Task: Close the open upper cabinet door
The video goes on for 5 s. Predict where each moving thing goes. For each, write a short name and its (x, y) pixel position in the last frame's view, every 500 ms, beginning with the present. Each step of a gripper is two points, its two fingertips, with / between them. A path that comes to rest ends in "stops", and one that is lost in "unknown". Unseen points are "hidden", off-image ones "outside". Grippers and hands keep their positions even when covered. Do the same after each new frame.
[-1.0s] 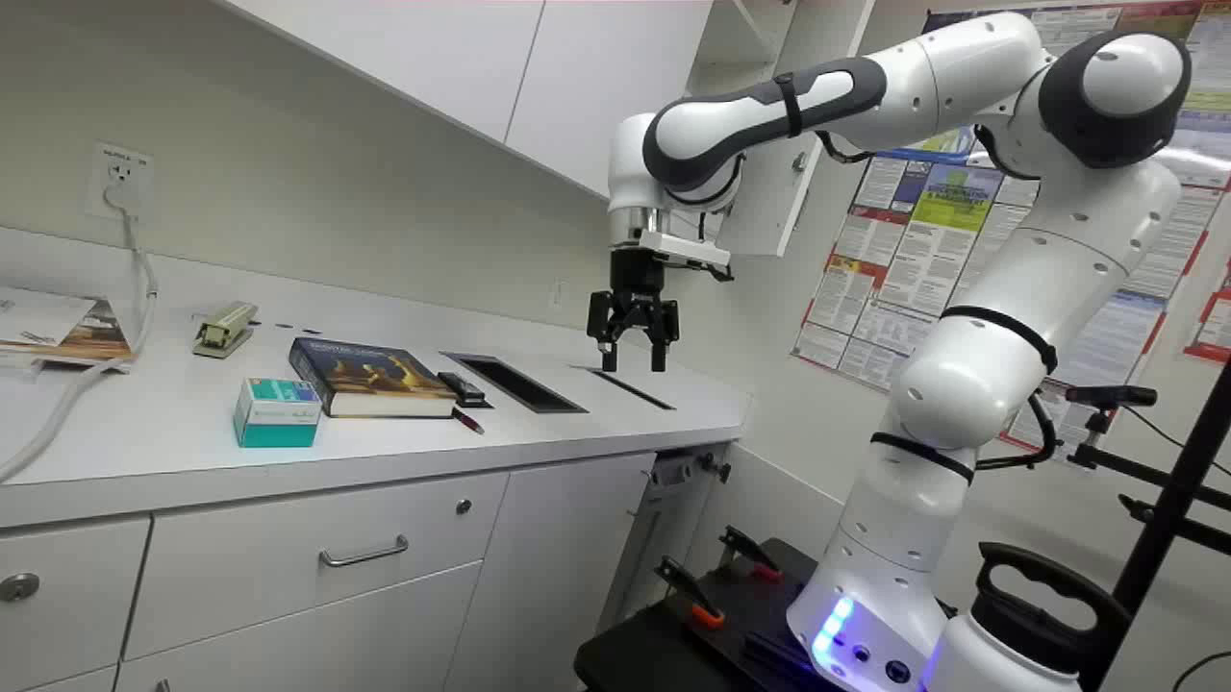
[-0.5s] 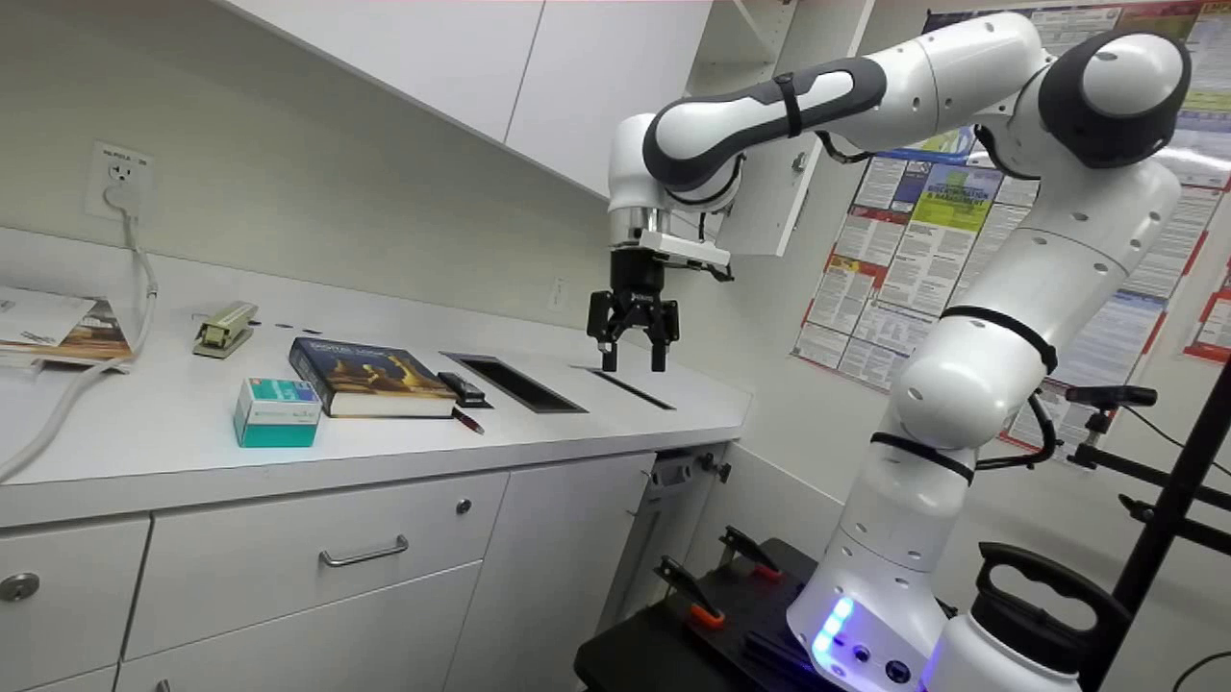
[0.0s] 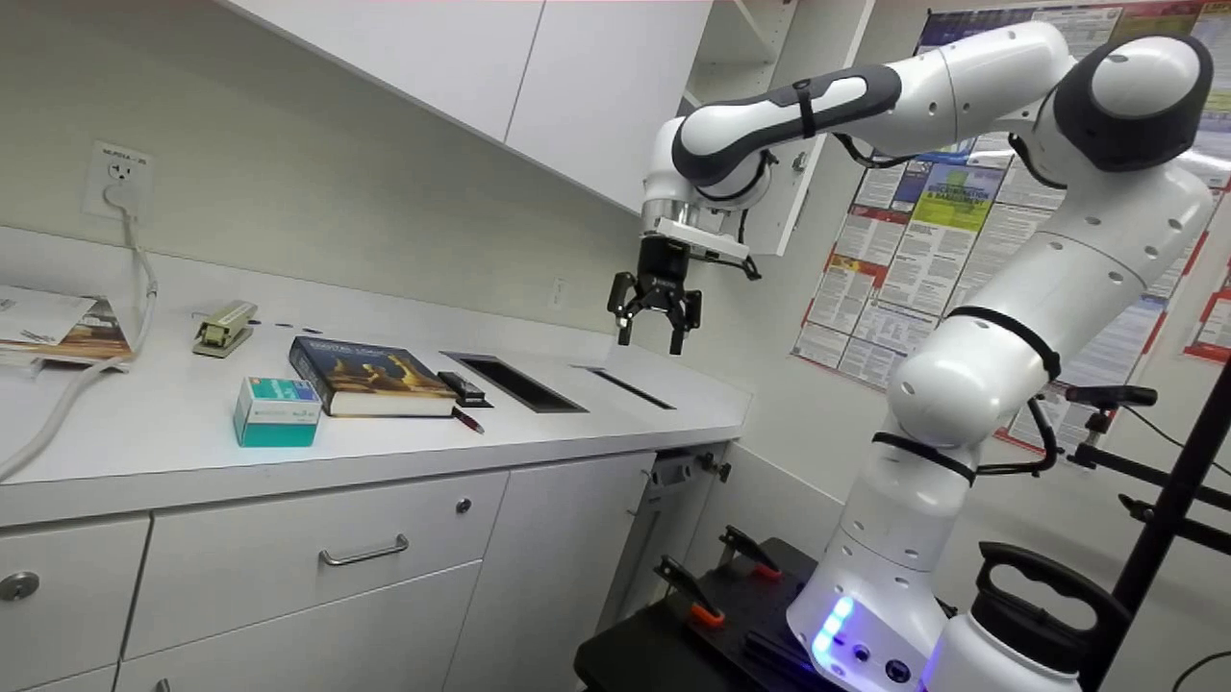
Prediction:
gripper: (671, 354)/(625, 345) (727, 323)/(683, 304) (766, 294)/(725, 268) (767, 278)/(731, 249) (813, 257)/(788, 226) (850, 245)/(832, 215) (847, 244)/(831, 214) (837, 231)/(828, 207) (821, 221)/(818, 214) (823, 209)/(823, 209) (793, 207)/(793, 207)

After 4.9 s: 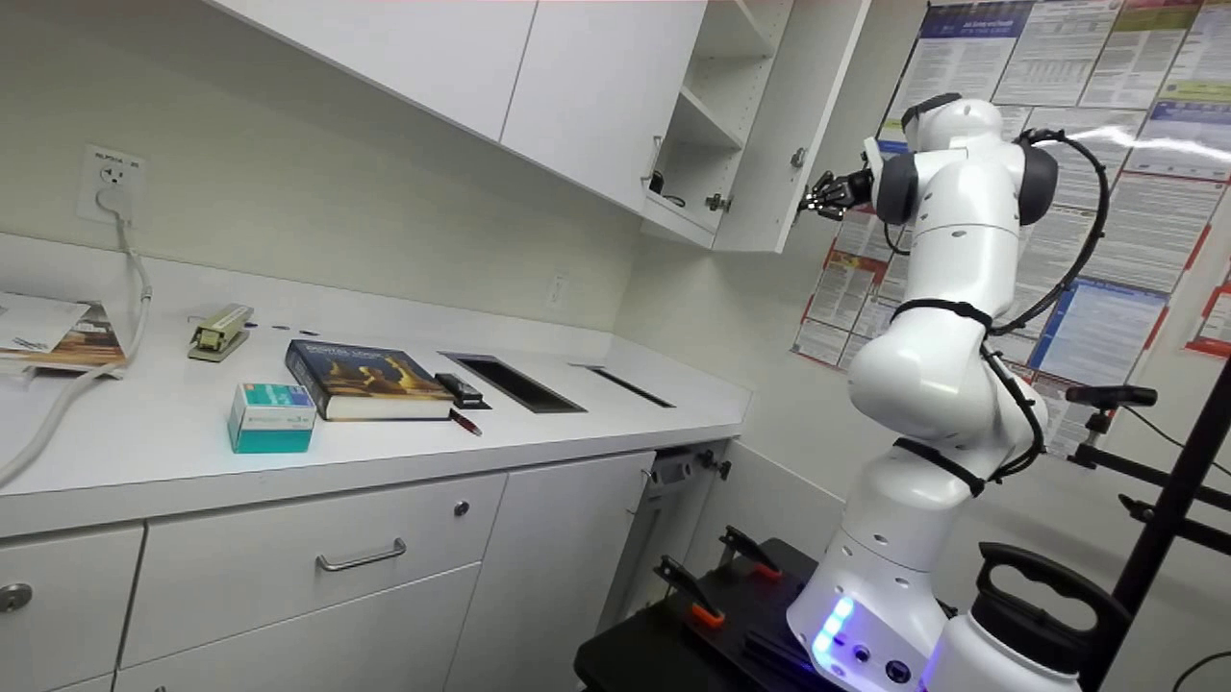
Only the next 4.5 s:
white cabinet door: (794, 117) (778, 116) (761, 114) (745, 113) (731, 113) (723, 113) stops
gripper: (797, 207)/(797, 207) (776, 201)/(776, 201) (745, 190)/(744, 189) (725, 184)/(725, 184) (693, 176)/(693, 176) (673, 174)/(673, 173) (712, 177)/(711, 177) (715, 217)/(715, 216) (679, 239)/(679, 239) (685, 241)/(685, 241)

